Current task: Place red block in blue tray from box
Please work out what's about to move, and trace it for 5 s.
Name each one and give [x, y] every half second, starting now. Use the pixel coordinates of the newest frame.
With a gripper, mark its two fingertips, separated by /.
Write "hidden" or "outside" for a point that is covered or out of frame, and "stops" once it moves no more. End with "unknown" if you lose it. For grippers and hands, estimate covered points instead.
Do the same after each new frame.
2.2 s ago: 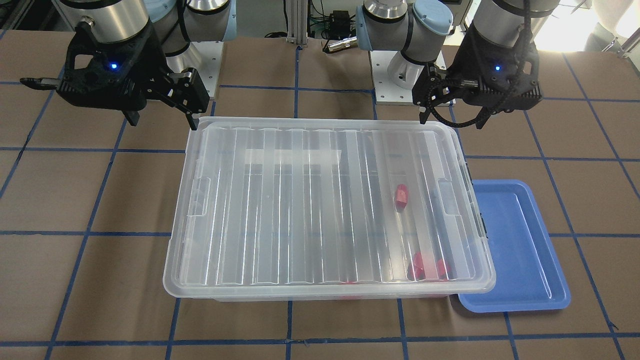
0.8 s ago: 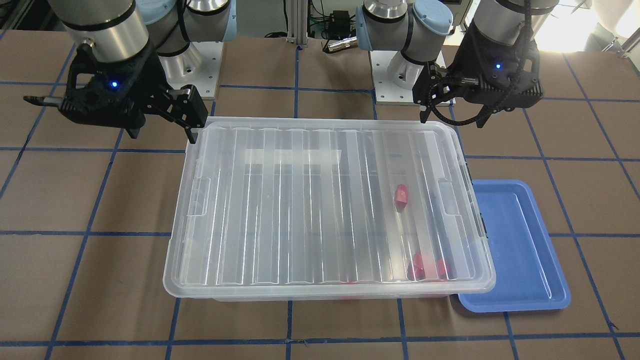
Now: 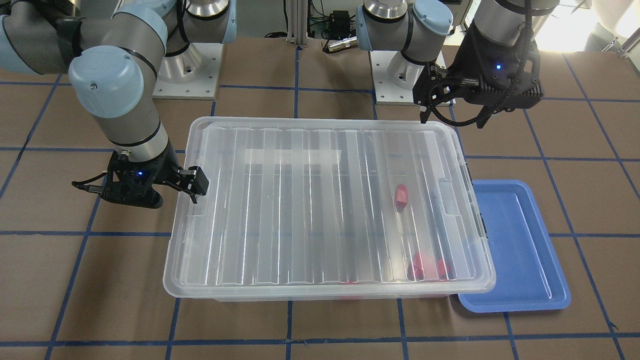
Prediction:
clear plastic box lid: [327, 206] [297, 206] [268, 206] [240, 205] [222, 204] stops
robot's left gripper: [475, 125]/[424, 121] [475, 125]/[424, 121] [475, 125]/[424, 120] [474, 127]/[423, 122] [471, 129]/[421, 124] [468, 132]/[418, 127] [446, 168]/[404, 158] [429, 186]/[392, 177] [424, 190]/[388, 184] stops
robot's right gripper: [195, 198]/[152, 192] [177, 202]/[133, 195] [133, 205]/[87, 198] [96, 203]/[48, 194] [85, 200]/[36, 190] [102, 192]/[54, 185] [158, 138]/[108, 132] [190, 130]/[140, 124] stops

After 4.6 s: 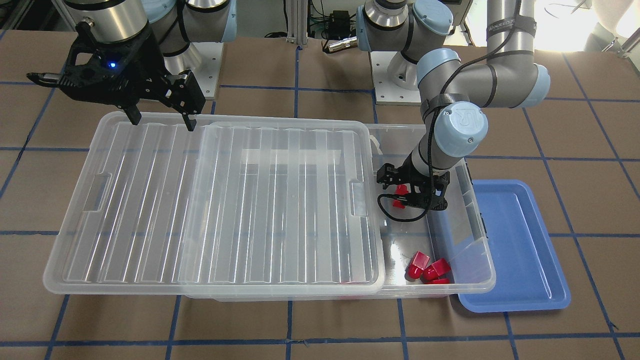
red block: [400, 196] [400, 196] [400, 196] [400, 197] [401, 199] [410, 195] [428, 187] [463, 183] [507, 204] [533, 220] [516, 227]
robot's left gripper: [420, 191]/[385, 186] [419, 190]/[385, 186] [419, 192]/[386, 188] [417, 195]/[385, 192] [412, 196]/[386, 193] [407, 197]/[394, 196] [427, 181]/[412, 180] [473, 174]/[457, 174] [540, 196]/[525, 195] [529, 221]/[516, 220] [514, 226]/[502, 226]
robot's right gripper: [191, 127]/[140, 121] [190, 127]/[139, 121] [189, 127]/[139, 121] [189, 127]/[139, 121] [190, 128]/[139, 122] [190, 128]/[139, 122] [189, 128]/[139, 122] [185, 131]/[134, 125] [125, 141]/[72, 136] [50, 143]/outside [62, 169]/[16, 167]

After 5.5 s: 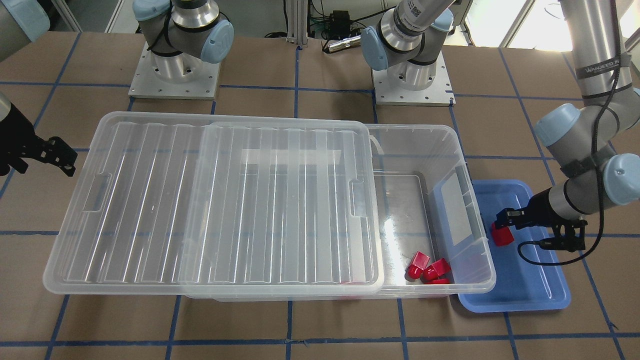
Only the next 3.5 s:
clear plastic box lid: [222, 204] [255, 205] [287, 206] [311, 206] [327, 206] stops
robot's left gripper: [513, 227]/[497, 226] [532, 222]/[499, 221] [542, 199]/[501, 197] [510, 170]/[463, 167] [473, 154]/[425, 151] [468, 145]/[419, 141] [479, 133]/[428, 128] [479, 128]/[428, 124]
robot's right gripper: [71, 173]/[27, 170] [97, 178]/[54, 174] [140, 182]/[98, 177] [173, 183]/[131, 176] [169, 181]/[124, 175] [190, 136]/[136, 133] [199, 128]/[146, 127] [199, 128]/[146, 127]

